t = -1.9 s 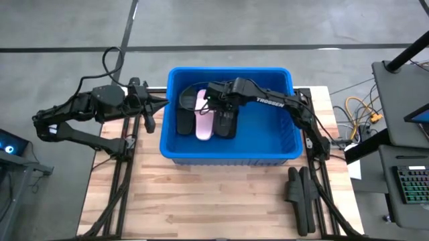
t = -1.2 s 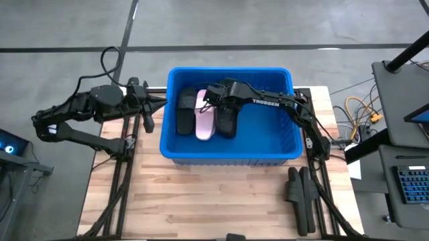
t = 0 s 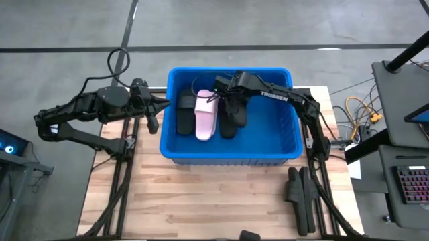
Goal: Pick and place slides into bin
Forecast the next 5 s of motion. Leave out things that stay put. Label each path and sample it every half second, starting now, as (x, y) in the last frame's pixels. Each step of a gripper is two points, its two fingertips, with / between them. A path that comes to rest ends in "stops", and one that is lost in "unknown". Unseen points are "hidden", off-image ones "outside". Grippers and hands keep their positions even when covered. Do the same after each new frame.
black slide sandal: (235, 103) (231, 107) (230, 108) stops
robot's right gripper: (235, 91)/(235, 91) (230, 95)/(230, 95) (224, 103)/(229, 96) (219, 103)/(225, 95) (214, 97)/(222, 85) (211, 105)/(218, 93) (222, 123)/(228, 110) (235, 134)/(241, 121) (237, 150)/(242, 137) (242, 167)/(244, 154) (249, 182)/(252, 171)

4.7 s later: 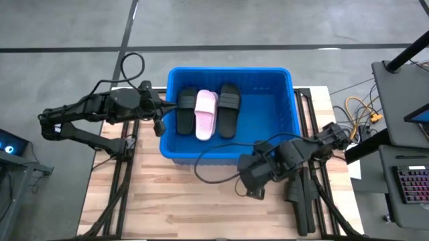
black slide sandal: (296, 200) (296, 200) (296, 200) (296, 200) (296, 200) (296, 200) (296, 200) (288, 209) (252, 208) (222, 176) (228, 139)
robot's right gripper: (247, 178)/(249, 167) (251, 184)/(254, 173) (258, 195)/(260, 184) (280, 209)/(279, 197) (285, 205)/(283, 194) (288, 203)/(284, 193) (286, 198)/(284, 193) (276, 200)/(276, 200) (248, 195)/(248, 195) (219, 167)/(219, 167) (230, 117)/(230, 116)

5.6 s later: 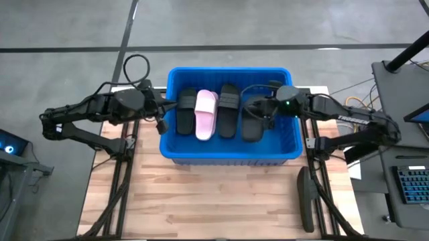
robot's left gripper: (177, 102)/(177, 103) (179, 96)/(180, 97) (179, 95)/(179, 96) (179, 95)/(179, 96) (179, 95)/(179, 96) (177, 91)/(177, 92) (179, 93)/(179, 94) (182, 95)/(182, 96) stops
robot's right gripper: (253, 103)/(253, 102) (254, 101)/(254, 100) (251, 100)/(251, 99) (250, 101)/(250, 96) (255, 102)/(257, 94) (248, 110)/(249, 104) (270, 159)/(273, 152) (299, 206)/(302, 197) (301, 207)/(306, 201) (315, 214)/(320, 210) (302, 218)/(307, 215)

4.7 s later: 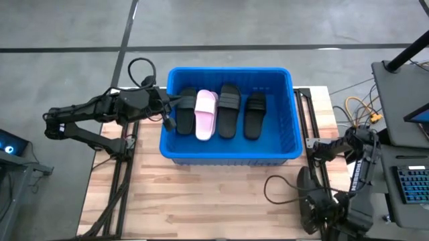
black slide sandal: (307, 198) (307, 198) (307, 198) (307, 198) (306, 197) (306, 197) (298, 198) (268, 183) (249, 168) (242, 165) (241, 165)
robot's left gripper: (182, 97)/(183, 98) (185, 99)/(186, 100) (189, 101)/(189, 102) (188, 101)/(189, 102) (188, 101)/(189, 102) (188, 101)/(188, 101) (188, 101)/(189, 101) (199, 123)/(199, 124) (211, 135)/(206, 147) (215, 145)/(206, 160) (228, 146)/(220, 162)
robot's right gripper: (314, 215)/(320, 212) (301, 217)/(307, 214) (299, 213)/(309, 209) (300, 213)/(311, 209) (304, 218)/(316, 213) (304, 215)/(316, 211) (305, 218)/(308, 216) (271, 202)/(272, 199) (264, 172)/(264, 168) (259, 164)/(259, 161) (259, 164)/(258, 161)

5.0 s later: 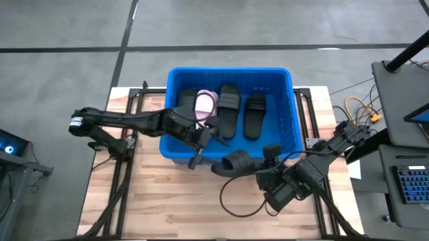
black slide sandal: (241, 165) (241, 167) (241, 164) (239, 161) (237, 150) (234, 131) (228, 113) (228, 103) (229, 98) (233, 98) (241, 95)
robot's left gripper: (228, 146)/(220, 162) (238, 152)/(230, 167) (239, 156)/(236, 162) (237, 155)/(236, 158) (236, 152)/(236, 152) (224, 119)/(224, 119) (219, 113)/(219, 113) (218, 107)/(218, 107) (221, 106)/(221, 106) (225, 109)/(225, 109) (213, 102)/(219, 110)
robot's right gripper: (259, 164)/(258, 161) (259, 164)/(258, 161) (258, 163)/(258, 160) (256, 155)/(256, 152) (254, 150)/(255, 147) (252, 150)/(257, 138) (250, 126)/(259, 118) (256, 91)/(265, 91) (247, 77)/(253, 78) (241, 79)/(245, 79) (253, 72)/(254, 72)

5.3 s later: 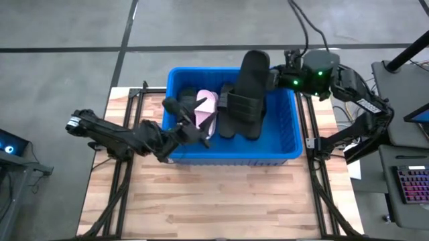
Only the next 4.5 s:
black slide sandal: (249, 93) (248, 94) (248, 96) (248, 96) (247, 95) (249, 93) (254, 86) (252, 81) (253, 83) (255, 86)
robot's left gripper: (205, 98)/(215, 109) (213, 112)/(218, 127) (222, 117)/(224, 128) (231, 112)/(231, 121) (235, 115)/(235, 117) (232, 109)/(232, 110) (243, 107)/(243, 107) (243, 100)/(243, 100) (245, 104)/(245, 103) (246, 108)/(246, 108)
robot's right gripper: (255, 71)/(256, 71) (251, 71)/(252, 71) (251, 73)/(252, 72) (252, 73)/(252, 72) (252, 75)/(252, 73) (276, 77)/(279, 68) (262, 99)/(269, 87) (256, 108)/(260, 97) (258, 103)/(261, 94) (260, 94)/(260, 93)

